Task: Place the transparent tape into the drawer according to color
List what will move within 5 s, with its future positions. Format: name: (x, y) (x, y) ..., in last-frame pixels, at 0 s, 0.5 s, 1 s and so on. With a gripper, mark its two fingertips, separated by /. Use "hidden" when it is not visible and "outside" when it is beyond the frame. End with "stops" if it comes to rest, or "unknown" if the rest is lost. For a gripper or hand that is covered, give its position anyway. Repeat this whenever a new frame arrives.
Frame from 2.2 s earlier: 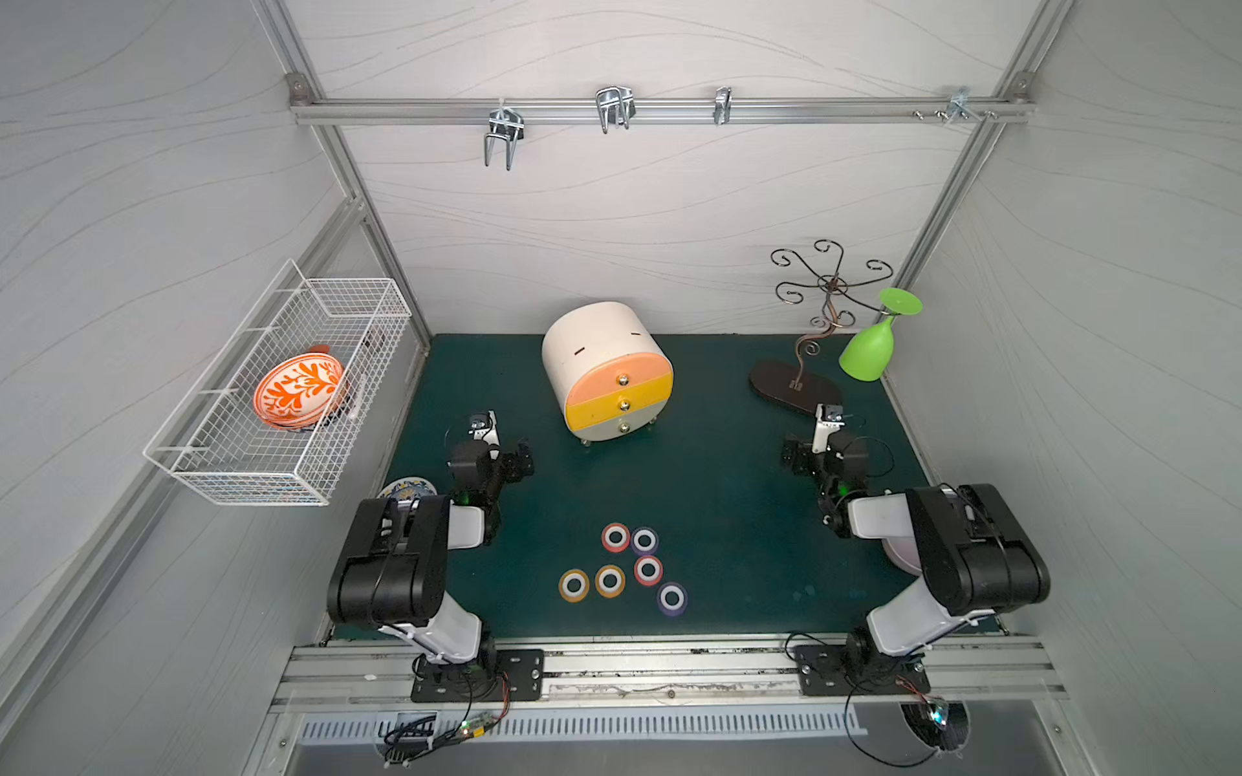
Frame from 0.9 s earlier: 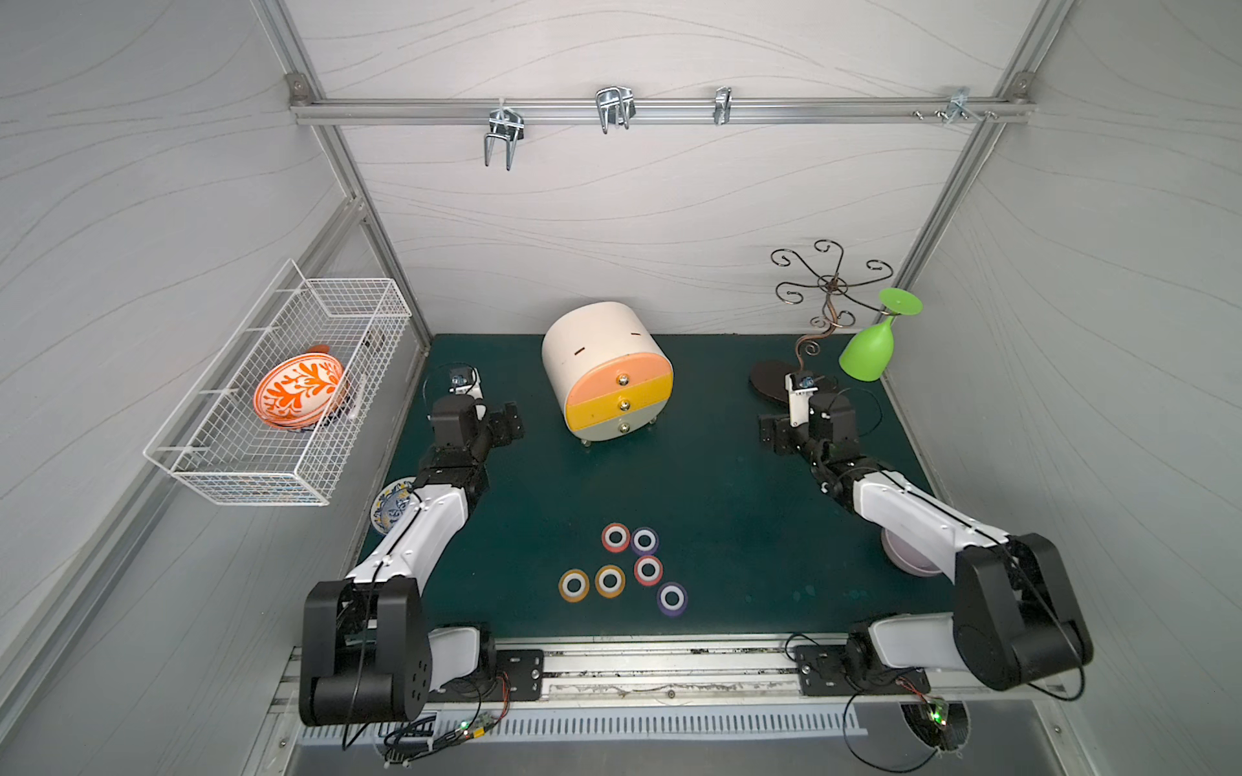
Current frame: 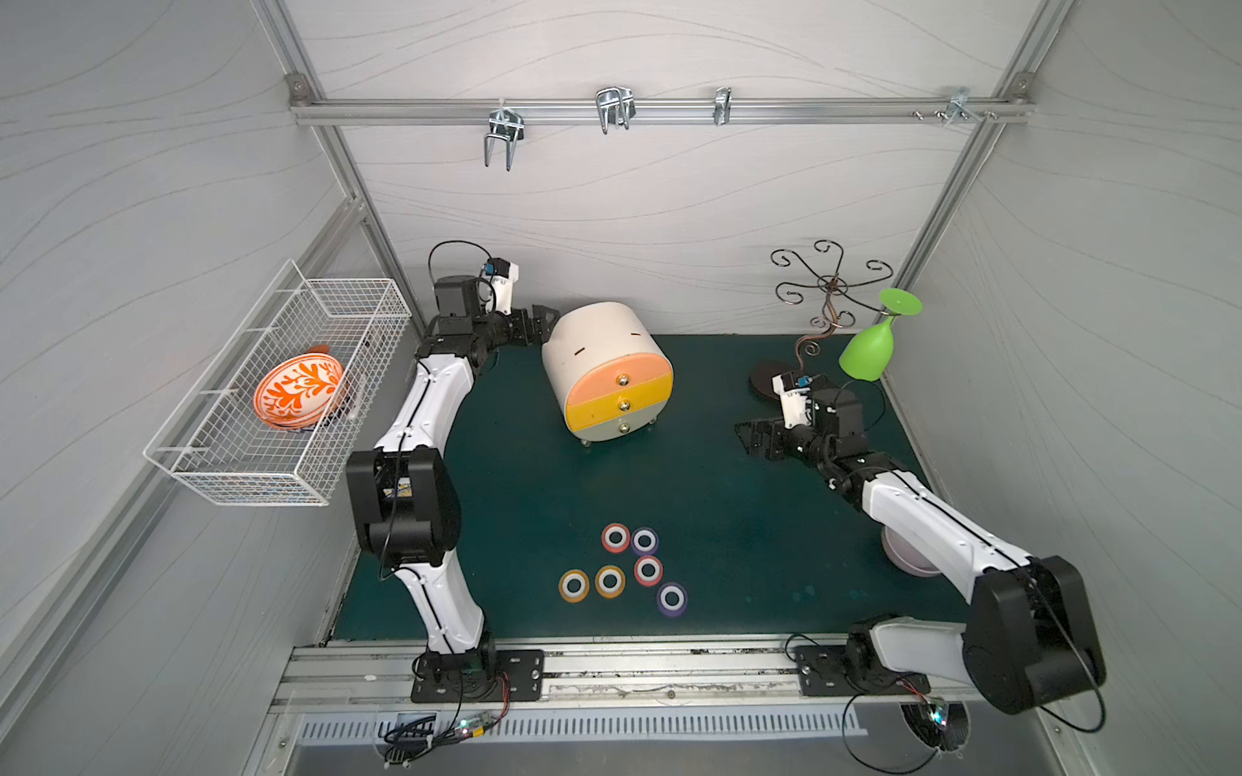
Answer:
round white drawer cabinet: (607, 371) (607, 371) (607, 371) (619, 376) (644, 386) (648, 388) (648, 388) (642, 390) (631, 394) stops
left gripper: (557, 328)/(557, 312) (578, 316)/(582, 303) (585, 329)/(589, 317) (598, 343)/(604, 330) (620, 359)/(627, 345) (602, 372)/(606, 358) (587, 403)/(588, 387) (586, 420)/(587, 405) (588, 420)/(591, 405) (591, 409)/(594, 395) (596, 394)/(598, 381)
right gripper: (739, 446)/(737, 427) (739, 446)/(737, 427) (739, 450)/(736, 430) (736, 454)/(732, 435) (731, 453)/(725, 434) (736, 421)/(732, 404) (737, 389)/(734, 375) (715, 387)/(711, 375) (696, 405)/(693, 393) (677, 432)/(673, 418) (640, 441)/(636, 427)

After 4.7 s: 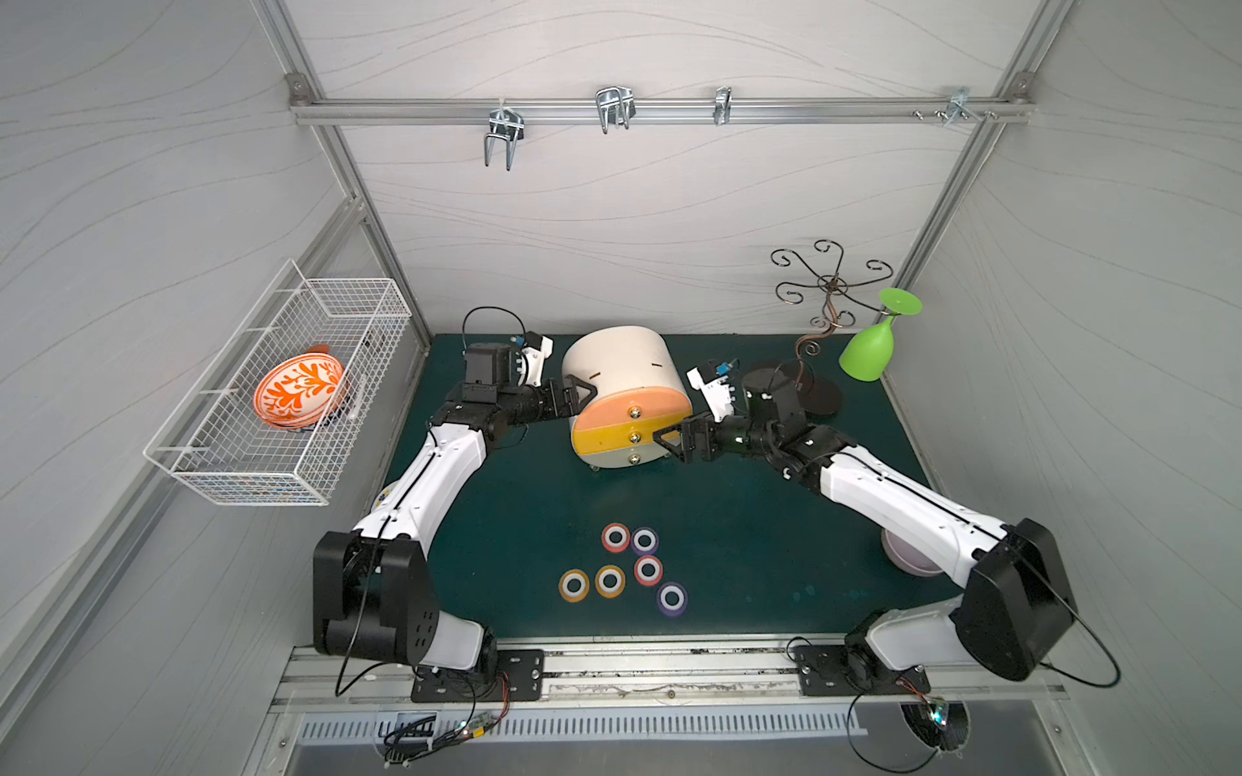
left gripper: (594, 400)/(596, 386) (597, 395)/(600, 381) (600, 396)/(603, 383) (602, 398)/(605, 384) (602, 398)/(605, 384) (602, 398)/(605, 384) (602, 398)/(605, 384) (602, 398)/(605, 386) (603, 400)/(607, 386) (600, 407)/(602, 392) (579, 445)/(578, 428)
right gripper: (660, 444)/(654, 431) (638, 438)/(636, 424) (635, 431)/(635, 416) (633, 425)/(635, 409) (633, 422)/(635, 411) (634, 419)/(635, 411) (637, 421)/(637, 413) (644, 445)/(646, 436) (643, 462)/(643, 447) (660, 502)/(654, 483) (684, 581)/(675, 557)

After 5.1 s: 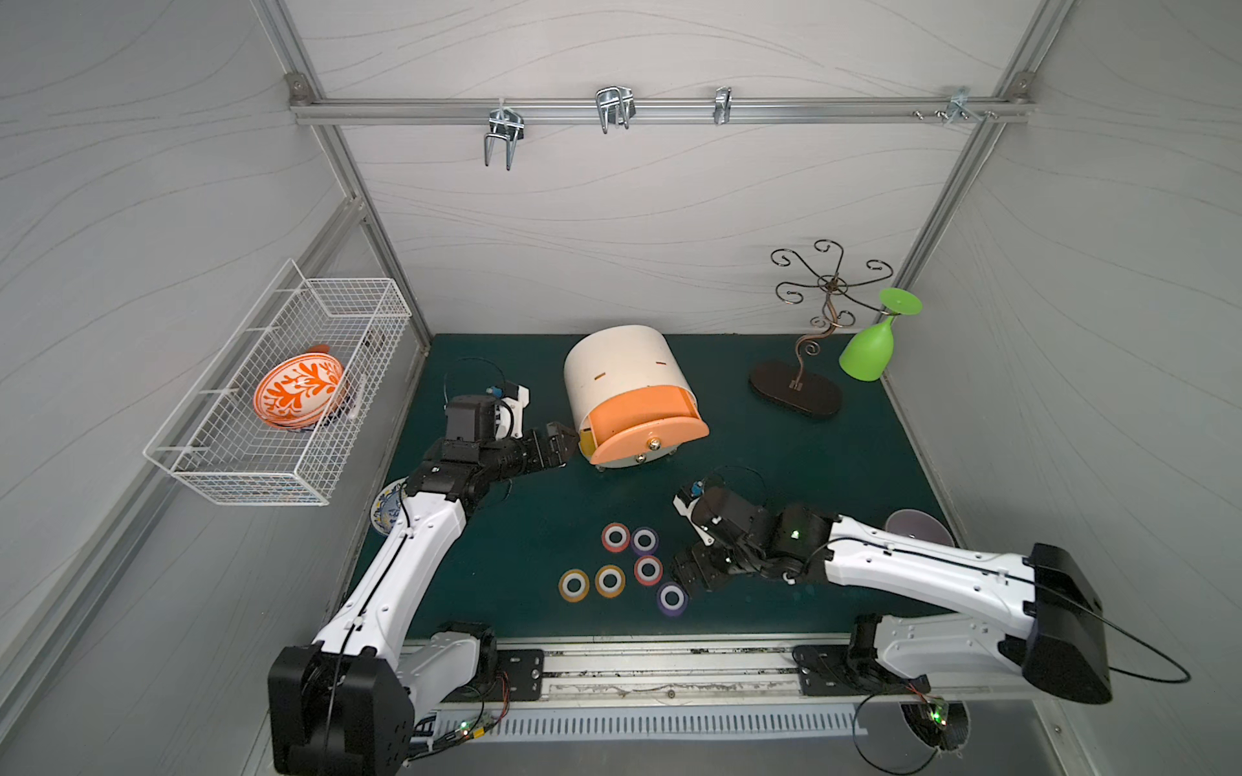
purple tape roll: (671, 599) (671, 599) (671, 599) (674, 598) (675, 585) (676, 523) (677, 461) (673, 408) (653, 400) (649, 416) (650, 417)
right gripper: (687, 592)/(677, 566) (681, 609)/(670, 582) (679, 611)/(666, 584) (680, 610)/(667, 585) (681, 597)/(669, 574) (683, 536)/(674, 513) (685, 475)/(679, 452) (682, 423)/(678, 400) (663, 410)/(658, 388) (660, 436)/(652, 412) (671, 504)/(662, 479)

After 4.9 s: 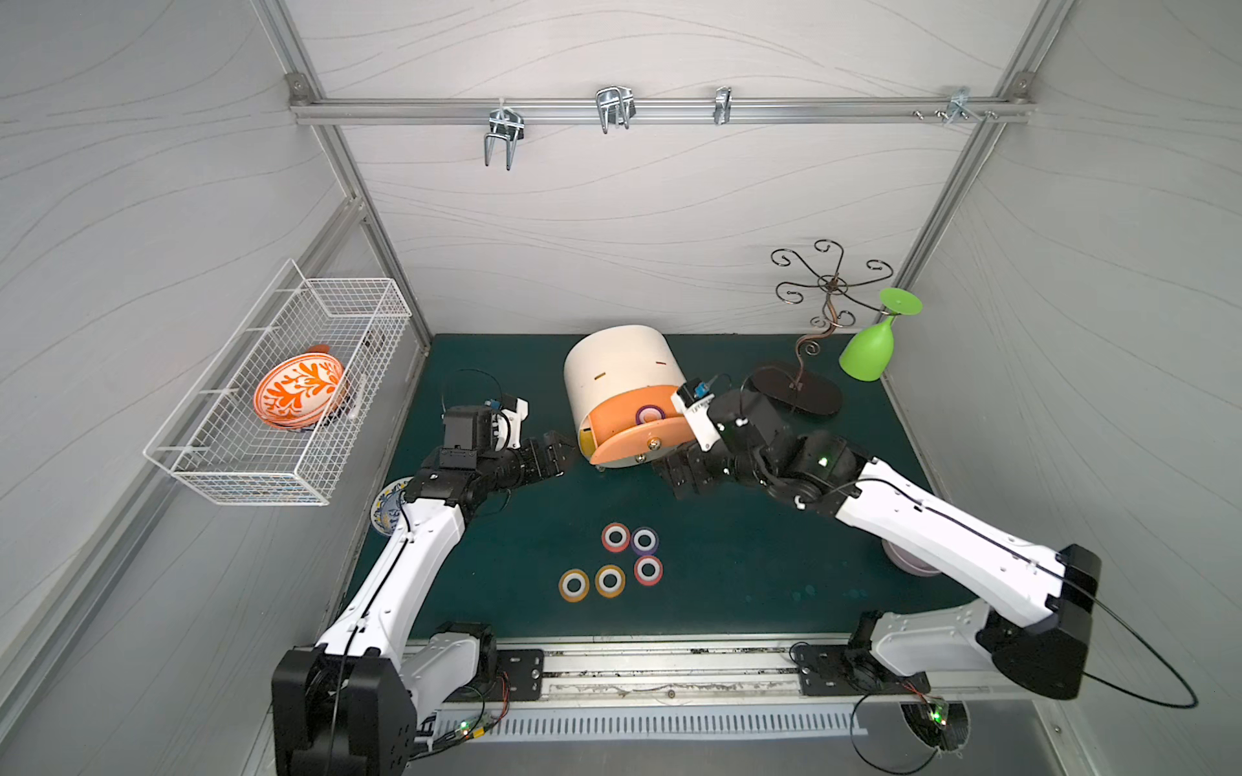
purple tape roll: (644, 541) (644, 541) (644, 541) (644, 541) (650, 541) hidden (660, 541) (668, 544) (680, 511) (667, 423) (644, 407)
right gripper: (670, 489)/(660, 466) (674, 544)/(668, 516) (660, 557)/(654, 528) (648, 555)/(642, 528) (653, 555)/(645, 528) (659, 553)/(650, 528) (660, 553)/(652, 529) (671, 555)/(663, 531) (691, 524)/(683, 499) (678, 437)/(674, 413) (654, 419)/(649, 397)

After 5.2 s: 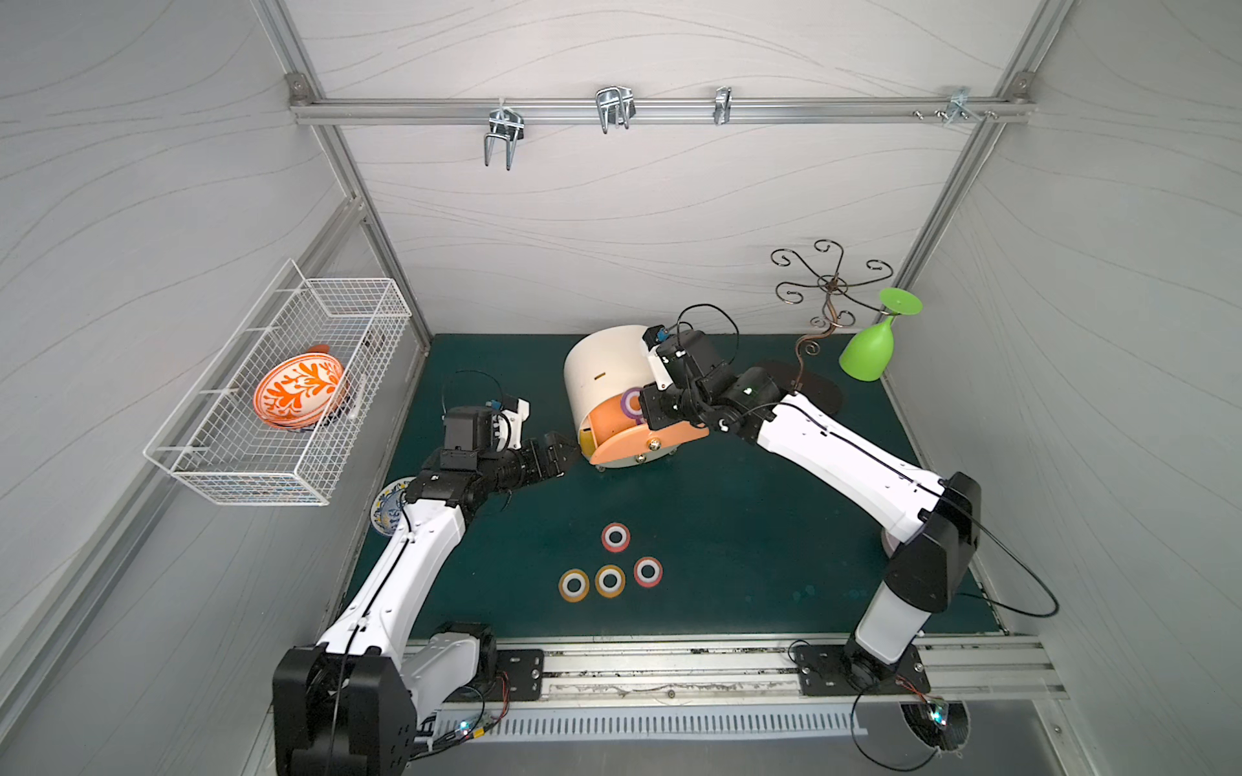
left gripper: (571, 462)/(569, 442) (571, 454)/(569, 435) (576, 411)/(576, 394) (592, 387)/(595, 373) stops
right gripper: (646, 415)/(640, 394) (642, 427)/(637, 405) (648, 473)/(639, 450) (655, 480)/(647, 457) (649, 471)/(641, 449) (638, 461)/(631, 442) (626, 447)/(620, 428) (631, 453)/(625, 434) (648, 460)/(642, 441) (647, 453)/(641, 437) (643, 444)/(641, 432)

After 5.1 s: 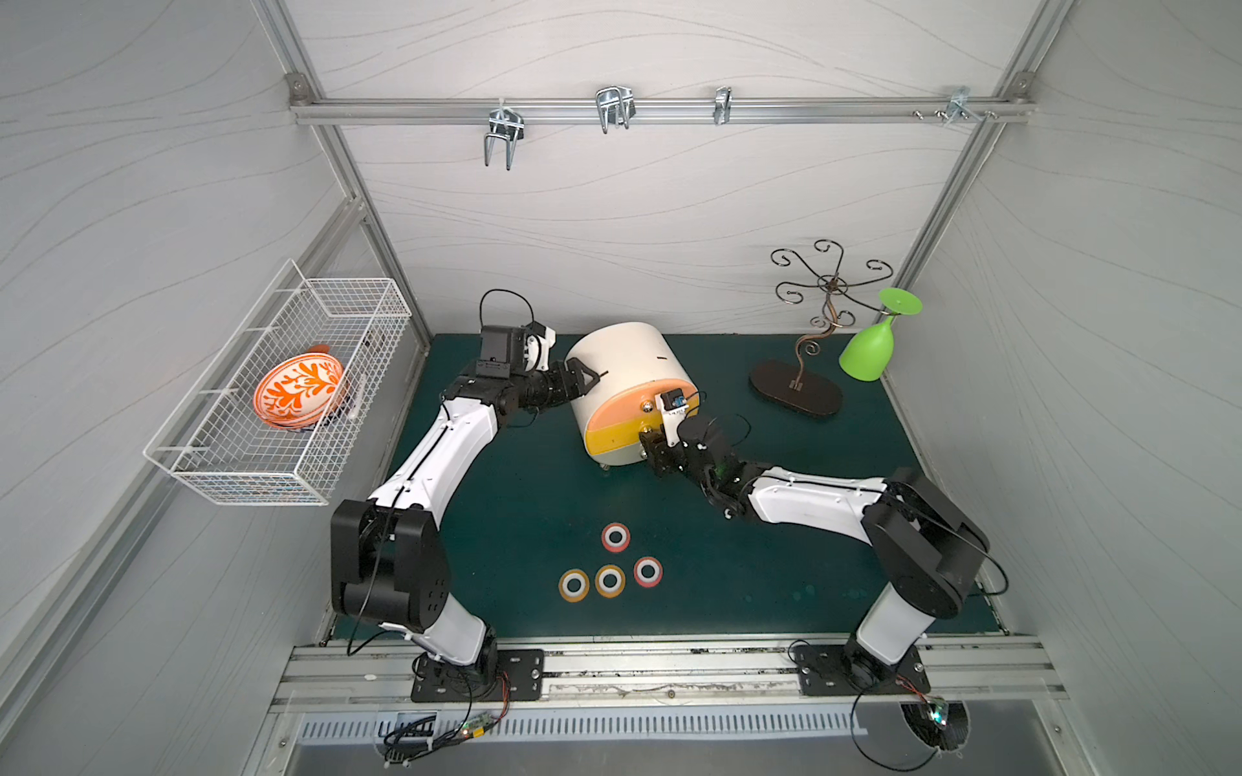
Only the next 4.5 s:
left gripper: (596, 384)/(600, 372) (596, 384)/(600, 372) (596, 384)/(600, 372) (596, 384)/(600, 372) (594, 389)/(597, 376) (588, 402)/(589, 388) (581, 417)/(581, 402) (578, 434)/(578, 418) stops
right gripper: (642, 442)/(642, 431) (644, 446)/(644, 437) (650, 461)/(650, 451) (657, 484)/(657, 471) (656, 507)/(655, 489) (662, 543)/(656, 523) (665, 576)/(655, 554) (653, 584)/(643, 560) stops

